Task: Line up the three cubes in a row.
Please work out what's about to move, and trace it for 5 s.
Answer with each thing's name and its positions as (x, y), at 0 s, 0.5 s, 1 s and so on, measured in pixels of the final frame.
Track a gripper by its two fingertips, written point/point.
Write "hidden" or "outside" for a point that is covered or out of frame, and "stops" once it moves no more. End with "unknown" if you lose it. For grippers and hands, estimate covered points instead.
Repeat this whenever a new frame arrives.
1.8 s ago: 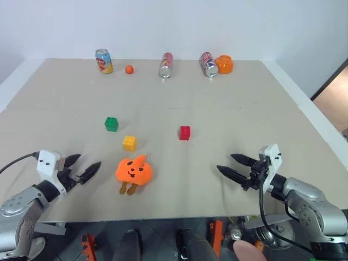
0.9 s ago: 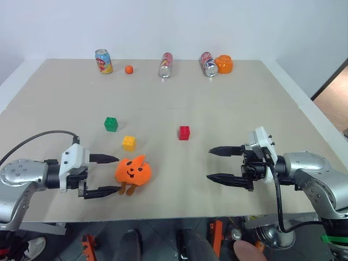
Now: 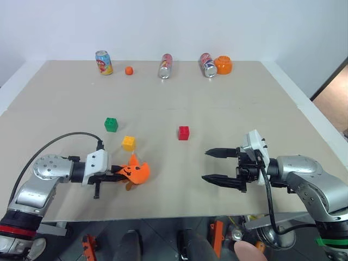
orange pumpkin plush toy: (133, 172) (66, 95) (28, 113) (16, 127) (30, 131) (25, 133) stops
red cube: (184, 133) (184, 133) (184, 133) (184, 133) (184, 133) (184, 133) (184, 133) (184, 133) (183, 132) (183, 132) (180, 127)
left gripper: (124, 168)/(128, 177) (67, 99)/(72, 101) (29, 115)/(35, 117) (3, 117)/(16, 117) (39, 107)/(58, 108) (109, 113)/(125, 128) (123, 137)/(133, 159) (133, 157)/(139, 184) stops
right gripper: (204, 153)/(201, 177) (197, 146)/(196, 171) (195, 146)/(193, 170) (193, 146)/(192, 170) (195, 142)/(191, 164) (199, 131)/(188, 148) (196, 132)/(182, 146) (190, 132)/(175, 143) (186, 127)/(173, 138) (185, 126)/(173, 136) (186, 125)/(177, 133)

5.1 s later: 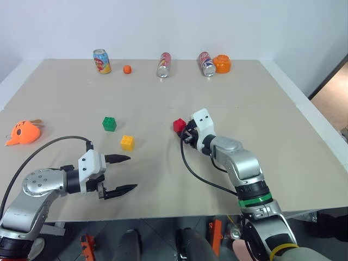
red cube: (179, 126) (182, 139) (184, 153) (186, 158) stops
green cube: (111, 125) (111, 125) (111, 125) (111, 125) (111, 125) (111, 125) (110, 125) (110, 125) (109, 125) (110, 125) (103, 116)
left gripper: (131, 158)/(138, 185) (126, 168)/(130, 196) (124, 169)/(127, 195) (122, 174)/(125, 201) (113, 154)/(122, 175) (104, 133)/(119, 150) (100, 130)/(117, 142) (98, 127)/(117, 136) (97, 125)/(116, 130) (102, 124)/(117, 127) (97, 116)/(111, 118)
right gripper: (186, 125)/(177, 132) (186, 138)/(181, 147) (189, 150)/(186, 160) (189, 151)/(186, 166) (195, 129)/(193, 147) (202, 108)/(199, 129) (191, 103)/(186, 125) (185, 106)/(180, 128) (179, 108)/(174, 132) (179, 111)/(174, 134) (185, 126)/(183, 150)

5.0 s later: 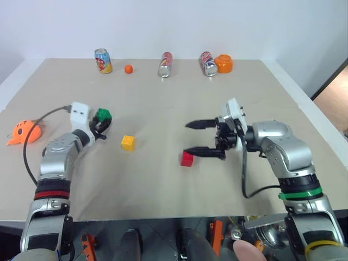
green cube: (103, 116) (129, 106) (153, 148) (156, 157) (159, 156) (157, 157) (155, 158) (157, 157) (158, 155) stops
left gripper: (97, 116)/(111, 118) (127, 106)/(141, 113) (151, 145)/(160, 157) (154, 154)/(161, 165) (158, 153)/(164, 163) (156, 154)/(162, 165) (153, 156)/(159, 167) (154, 154)/(160, 165) (155, 152)/(161, 163) (156, 151)/(162, 164) (156, 148)/(162, 171)
right gripper: (185, 126)/(183, 150) (203, 145)/(202, 169) (203, 148)/(201, 171) (201, 147)/(198, 169) (200, 146)/(196, 168) (200, 146)/(196, 168) (200, 147)/(196, 169) (199, 146)/(195, 168) (199, 146)/(194, 168) (199, 145)/(194, 167) (198, 143)/(193, 165)

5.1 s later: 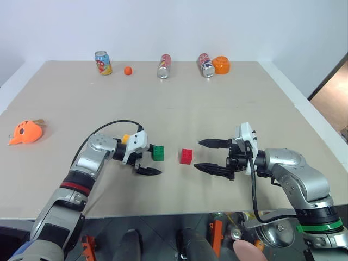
left gripper: (156, 148)/(162, 172) (159, 146)/(162, 169) (160, 146)/(163, 167) (165, 144)/(167, 165) (166, 123)/(174, 145) (158, 94)/(173, 114) (86, 97)/(110, 104) (109, 111)/(132, 117) (115, 132)/(138, 135) (115, 141)/(136, 146) (115, 139)/(132, 145)
right gripper: (198, 142)/(193, 165) (197, 141)/(192, 164) (197, 141)/(191, 163) (196, 141)/(191, 163) (197, 141)/(191, 163) (196, 138)/(190, 159) (194, 129)/(186, 150) (192, 129)/(185, 151) (192, 131)/(185, 153) stops

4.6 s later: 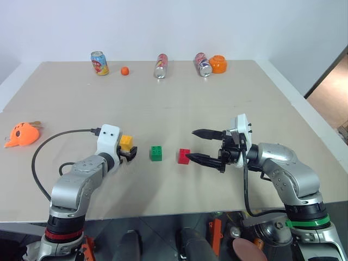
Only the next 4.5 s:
yellow cube: (126, 143) (122, 140) (118, 137) (122, 146) (129, 156) (134, 152) (128, 153) stops
left gripper: (116, 141)/(137, 146) (115, 139)/(131, 145) (113, 136)/(124, 143) (119, 144)/(127, 153) (126, 152)/(130, 164) (132, 146)/(136, 158) (126, 147)/(129, 160) (117, 141)/(122, 156) (106, 134)/(112, 150) (91, 124)/(101, 140)
right gripper: (191, 133)/(185, 155) (192, 133)/(185, 155) (192, 134)/(186, 156) (193, 133)/(186, 156) (194, 134)/(188, 157) (194, 134)/(188, 158) (194, 134)/(188, 157) (195, 131)/(188, 153) (196, 128)/(189, 148) (200, 122)/(190, 141)

